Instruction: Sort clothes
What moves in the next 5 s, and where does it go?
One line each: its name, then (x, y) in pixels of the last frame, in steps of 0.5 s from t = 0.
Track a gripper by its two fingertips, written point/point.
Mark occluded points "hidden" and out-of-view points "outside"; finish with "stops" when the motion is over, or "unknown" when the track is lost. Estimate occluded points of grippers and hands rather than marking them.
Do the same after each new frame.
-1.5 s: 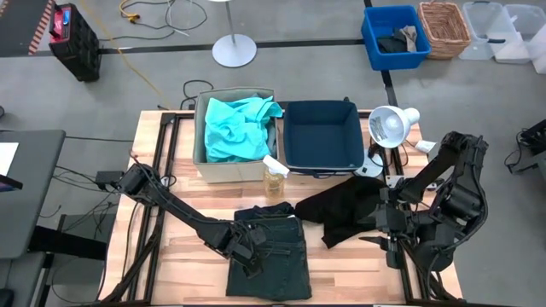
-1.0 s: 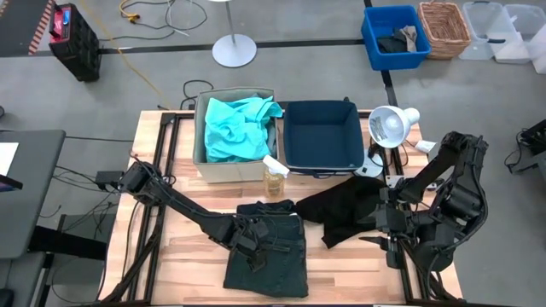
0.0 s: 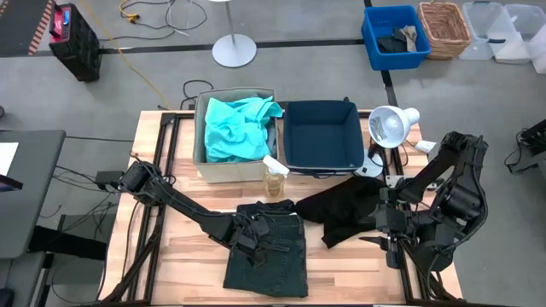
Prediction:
dark denim jeans: (267, 251) (267, 250) (267, 249) (268, 250) (269, 251) (270, 251) (276, 255) (281, 258) (281, 257) (280, 255) (278, 248)
robot's left gripper: (256, 231)/(263, 248) (250, 232)/(257, 244) (253, 239)/(253, 239) (267, 242)/(267, 243) (261, 234)/(270, 247) (244, 229)/(261, 240) (247, 239)/(266, 250) (254, 243)/(271, 255) (257, 240)/(263, 245) (260, 241)/(261, 242) (263, 234)/(264, 236)

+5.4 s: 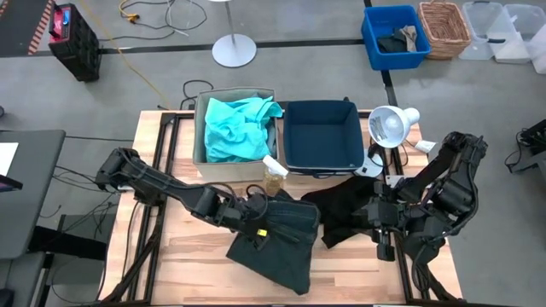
dark denim jeans: (278, 241) (294, 233) (323, 178) (314, 97) (322, 102) (318, 109) (318, 128) stops
robot's left gripper: (266, 226)/(268, 227) (286, 226)/(287, 228) (302, 153)/(303, 155) (304, 64)/(305, 64) (316, 67)/(317, 67) (310, 75)/(313, 75) (306, 76)/(318, 82) (275, 116)/(284, 127) (253, 169)/(253, 170) (241, 194)/(242, 194) (246, 201)/(246, 201)
robot's right gripper: (352, 230)/(352, 214) (356, 235)/(355, 218) (382, 238)/(375, 219) (387, 238)/(379, 219) (385, 236)/(377, 217) (382, 233)/(375, 214) (377, 230)/(371, 211) (341, 212)/(342, 195) (315, 179)/(320, 164) (313, 176)/(316, 168) (331, 209)/(333, 203)

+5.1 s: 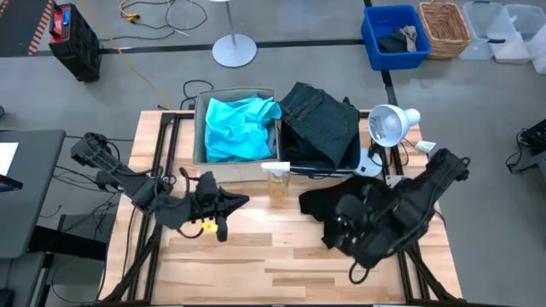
black garment: (348, 208) (348, 208) (348, 208) (348, 208) (343, 210) (339, 211) (337, 210) (335, 210) (333, 202) (325, 194) (324, 167)
robot's left gripper: (247, 198)/(247, 198) (260, 183)/(260, 183) (263, 165)/(263, 165) (265, 160)/(265, 160) (265, 165)/(265, 165) (264, 167)/(264, 167) (264, 167)/(264, 167) (262, 165)/(262, 165) (251, 155)/(251, 155) (243, 150)/(243, 150) (242, 151)/(242, 151)
robot's right gripper: (334, 214)/(337, 207) (347, 224)/(354, 212) (350, 217)/(356, 206) (342, 224)/(348, 213) (332, 232)/(340, 220) (327, 237)/(332, 227) (328, 235)/(328, 234) (329, 234)/(329, 234) (325, 225)/(325, 225) (319, 204)/(319, 204) (311, 151)/(311, 151)

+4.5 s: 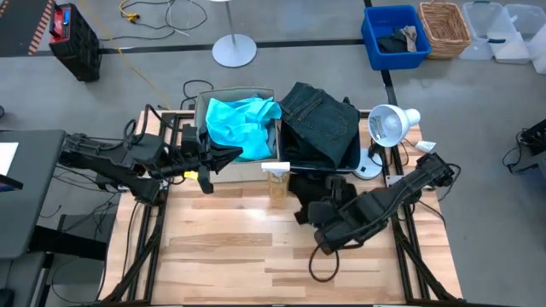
black garment: (325, 194) (324, 167) (323, 140) (322, 113) (326, 106) (330, 99) (325, 109) (321, 126) (320, 136) stops
robot's right gripper: (319, 204)/(319, 204) (311, 151)/(311, 151) (323, 100)/(323, 100) (334, 51)/(334, 51) (355, 15)/(355, 15) outside (346, 18)/(346, 18) (310, 75)/(310, 75) (304, 111)/(304, 111) (304, 132)/(304, 132) (306, 143)/(306, 143)

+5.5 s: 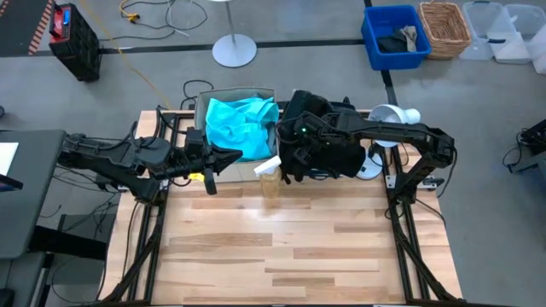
robot's right gripper: (304, 144)/(305, 142) (299, 142)/(305, 132) (302, 134)/(305, 124) (308, 152)/(309, 147) (312, 156)/(313, 155) (305, 137)/(308, 131) (309, 149)/(309, 149) (319, 166)/(319, 165) (304, 168)/(305, 165) (297, 157)/(297, 157) (314, 131)/(314, 131)

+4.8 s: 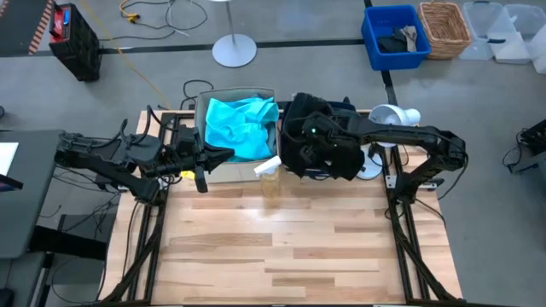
robot's left gripper: (234, 151)/(234, 151) (234, 151)/(234, 151) (234, 151)/(234, 151) (234, 151)/(234, 151) (234, 151)/(234, 151) (231, 156)/(231, 156) (223, 169)/(223, 169) (211, 168)/(211, 168) (206, 167)/(206, 167) (210, 177)/(210, 177) (212, 183)/(212, 183)
robot's right gripper: (309, 140)/(309, 140) (311, 138)/(311, 138) (304, 153)/(304, 153) (304, 153)/(304, 153) (311, 132)/(311, 132) (320, 172)/(320, 172) (327, 189)/(327, 189) (332, 185)/(332, 185) (341, 186)/(341, 186) stops

